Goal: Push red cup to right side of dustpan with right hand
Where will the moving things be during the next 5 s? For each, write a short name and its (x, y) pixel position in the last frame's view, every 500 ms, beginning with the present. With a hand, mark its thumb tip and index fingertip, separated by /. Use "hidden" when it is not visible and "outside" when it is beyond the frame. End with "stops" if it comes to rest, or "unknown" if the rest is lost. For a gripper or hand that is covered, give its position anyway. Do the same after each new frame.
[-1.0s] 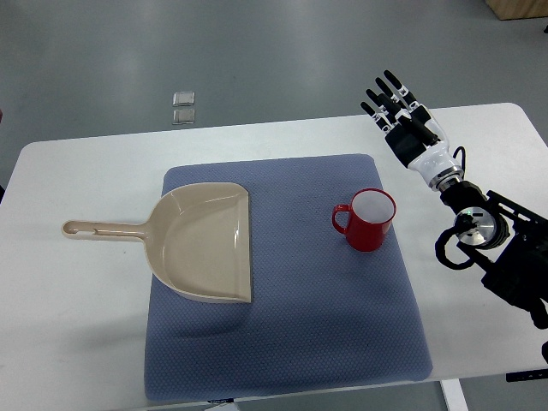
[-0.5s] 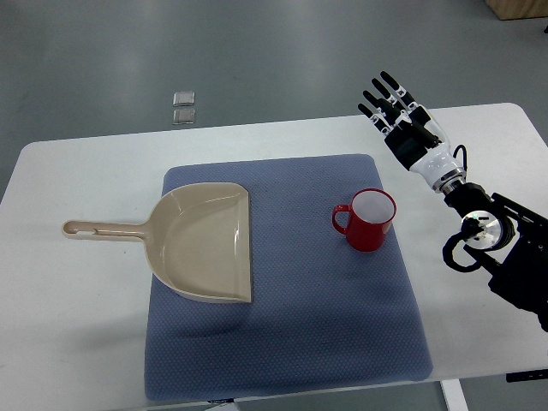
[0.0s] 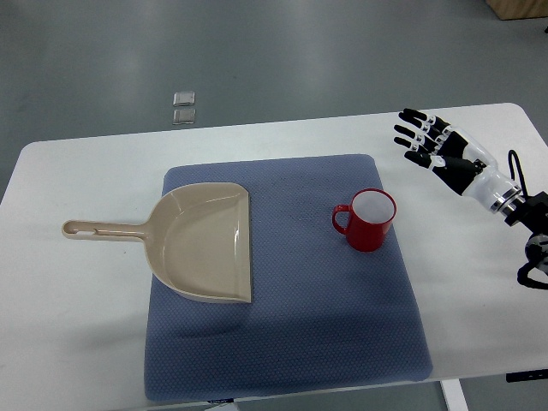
red cup: (367, 220) (367, 220) (367, 220) (365, 223) (362, 226) (354, 232) (340, 239) (324, 243) (309, 245) (291, 251) (277, 258)
right robot hand: (406, 155)/(401, 114) (399, 188)/(391, 145) (393, 220)/(381, 176) (384, 231)/(377, 185) (375, 242)/(373, 194) (359, 245)/(347, 199) (339, 251)/(323, 206) (319, 255)/(305, 209) (302, 257)/(288, 209) (283, 263)/(269, 213) (278, 252)/(265, 203)

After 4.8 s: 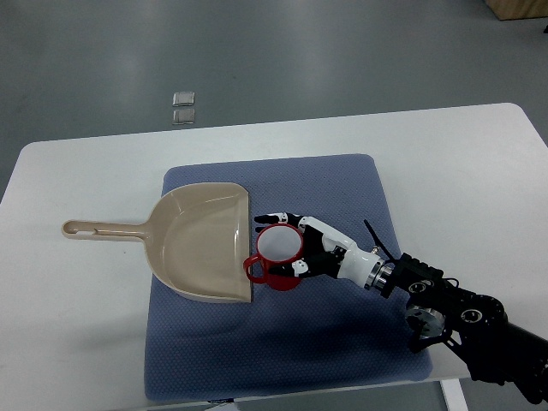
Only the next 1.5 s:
right robot hand: (270, 270)/(255, 219) (290, 225)/(280, 179) (309, 181)/(304, 138) (321, 154)/(319, 114)

